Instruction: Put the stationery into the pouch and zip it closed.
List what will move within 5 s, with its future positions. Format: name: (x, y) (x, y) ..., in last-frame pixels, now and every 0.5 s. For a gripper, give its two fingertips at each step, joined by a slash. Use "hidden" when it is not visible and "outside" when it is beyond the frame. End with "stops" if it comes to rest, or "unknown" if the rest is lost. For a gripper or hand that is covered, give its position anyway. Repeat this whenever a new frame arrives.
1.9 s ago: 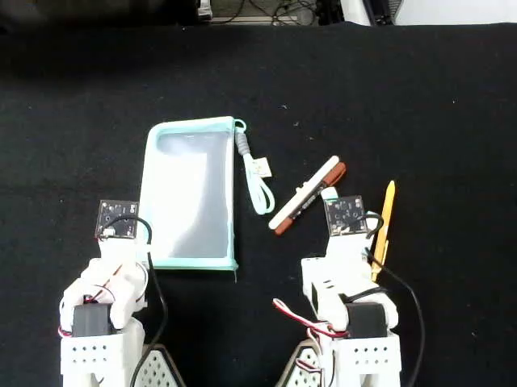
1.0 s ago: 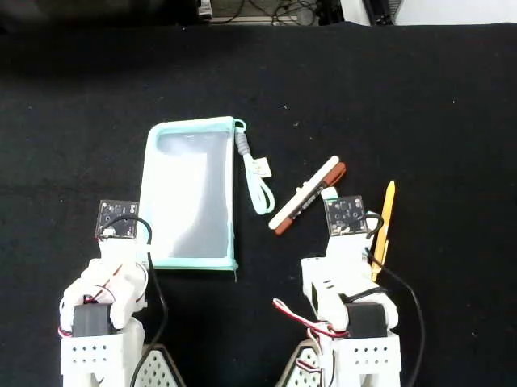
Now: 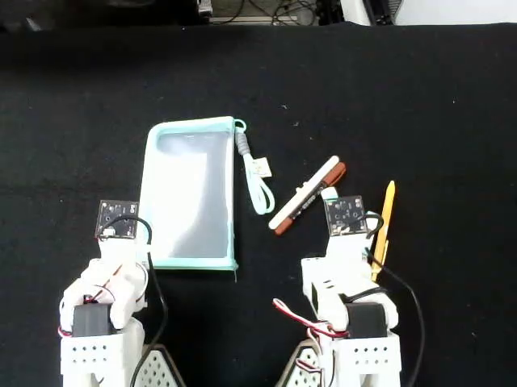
right gripper: (334, 244)/(340, 244) (334, 244)/(340, 244) (304, 252)/(310, 250) (288, 255)/(295, 252) (270, 239)/(275, 236) (257, 215)/(263, 211) (267, 178)/(273, 174) (282, 139)/(289, 135) (250, 146)/(256, 143) (265, 164)/(289, 159) (244, 164)/(271, 152)

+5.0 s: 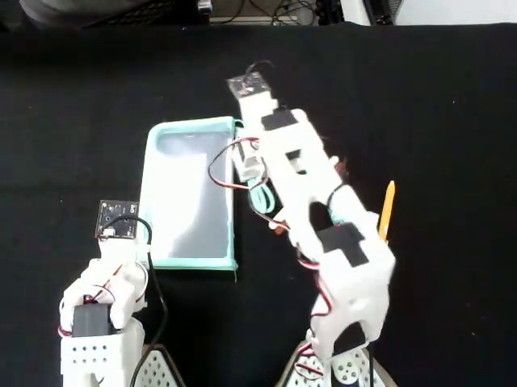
translucent mint zipper pouch: (189, 193) (185, 192) (180, 191) (180, 191) (179, 193) (188, 203) (190, 203) (191, 203) (191, 203) (191, 203) (197, 201)
right gripper: (244, 164)/(271, 152) (239, 161)/(264, 148) (233, 159)/(257, 143) (235, 162)/(252, 150) (239, 162)/(247, 156) (258, 160)/(265, 155) (260, 151)/(268, 146) (273, 150)/(285, 142) (271, 154)/(288, 142) (267, 156)/(282, 145) (276, 150)/(285, 144)

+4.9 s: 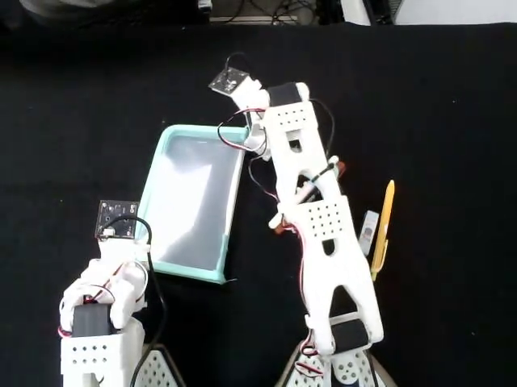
translucent mint zipper pouch: (191, 203) (221, 191) (199, 190) (184, 197) (186, 229) (174, 242) (171, 244) (169, 242) (169, 237) (168, 231) (164, 226)
left gripper: (122, 244)/(128, 245) (122, 244)/(128, 245) (122, 244)/(128, 245) (122, 244)/(128, 245) (121, 244)/(128, 245) (120, 244)/(126, 244) (120, 244)/(126, 244) (127, 238)/(136, 239) (145, 223)/(160, 227) (163, 209)/(185, 215) (175, 202)/(206, 210)
right gripper: (269, 153)/(278, 147) (305, 136)/(313, 131) (267, 130)/(276, 123) (239, 136)/(248, 129) (246, 189)/(254, 183) (250, 221)/(257, 216) (249, 228)/(257, 222) (248, 222)/(256, 216) (246, 206)/(254, 199) (244, 189)/(253, 181) (238, 181)/(247, 173)

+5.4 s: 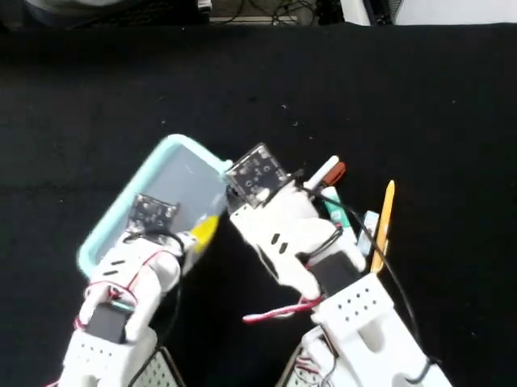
translucent mint zipper pouch: (156, 221) (184, 175) (229, 129) (232, 154) (237, 160) (236, 159) (234, 156) (239, 158) (238, 157) (218, 158) (198, 159)
left gripper: (179, 205)/(218, 216) (146, 190)/(183, 195) (117, 184)/(153, 181) (131, 194)/(170, 195) (164, 207)/(203, 219) (166, 201)/(203, 213) (162, 195)/(199, 206) (160, 195)/(198, 206) (162, 189)/(200, 201) (151, 189)/(173, 195) (140, 189)/(146, 189)
right gripper: (229, 185)/(238, 177) (224, 191)/(234, 183) (222, 195)/(233, 187) (212, 202)/(222, 194) (212, 202)/(222, 194) (212, 202)/(222, 194) (212, 202)/(222, 194) (212, 202)/(222, 194) (212, 202)/(222, 194) (232, 192)/(243, 184) (253, 182)/(263, 174)

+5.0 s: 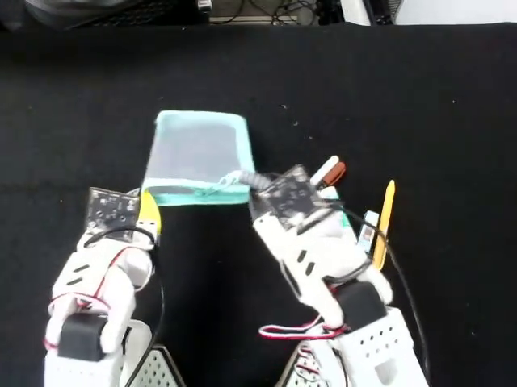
translucent mint zipper pouch: (198, 159) (188, 170) (184, 179) (187, 182) (184, 179) stops
left gripper: (140, 189)/(146, 189) (121, 178)/(127, 179) (111, 170)/(121, 172) (113, 168)/(133, 172) (117, 166)/(128, 169) (119, 163)/(126, 166) stops
right gripper: (253, 182)/(263, 174) (266, 155)/(279, 146) (271, 139)/(283, 130) (262, 139)/(273, 130) (260, 138)/(271, 130) (272, 137)/(283, 129) (287, 135)/(297, 128) (300, 134)/(310, 127) (276, 160)/(301, 134) (247, 197)/(295, 142) (243, 224)/(293, 157)

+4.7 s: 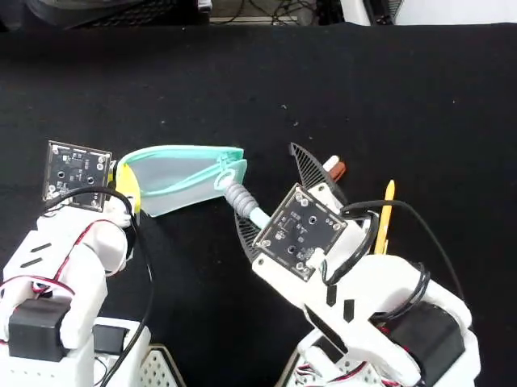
green and white glue stick: hidden hidden hidden (338, 218) (337, 219) (334, 223) (330, 227) (334, 237) (333, 238) (326, 223) (271, 177)
right gripper: (236, 210)/(292, 143) (250, 222)/(299, 161) (285, 196)/(331, 162) (331, 191)/(374, 179) (327, 202)/(363, 190) (319, 212)/(348, 200) (318, 217)/(336, 209) (321, 223)/(338, 216) (319, 223)/(336, 215) (313, 205)/(331, 197) (242, 157)/(264, 140)

